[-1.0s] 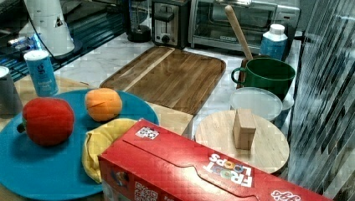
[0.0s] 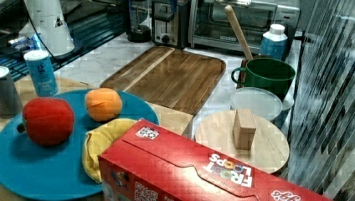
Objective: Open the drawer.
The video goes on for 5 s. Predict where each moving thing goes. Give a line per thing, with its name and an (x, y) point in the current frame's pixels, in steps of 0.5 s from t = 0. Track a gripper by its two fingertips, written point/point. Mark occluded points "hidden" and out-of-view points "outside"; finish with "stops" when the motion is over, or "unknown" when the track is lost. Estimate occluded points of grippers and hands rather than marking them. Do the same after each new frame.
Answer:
black robot gripper: (174, 13)/(194, 0) (147, 29)/(170, 18) (121, 42)/(150, 31) (106, 54)/(138, 42) (130, 59)/(158, 48) (129, 82)/(153, 70) (125, 97)/(147, 86) (115, 101)/(140, 93) (115, 104)/(142, 98) (117, 103)/(147, 99) (126, 97)/(154, 95)

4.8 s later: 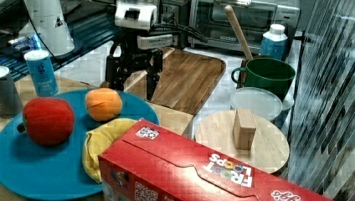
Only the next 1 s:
black robot gripper: (118, 102)/(149, 100) (137, 89)/(162, 87) (156, 77)/(174, 74)

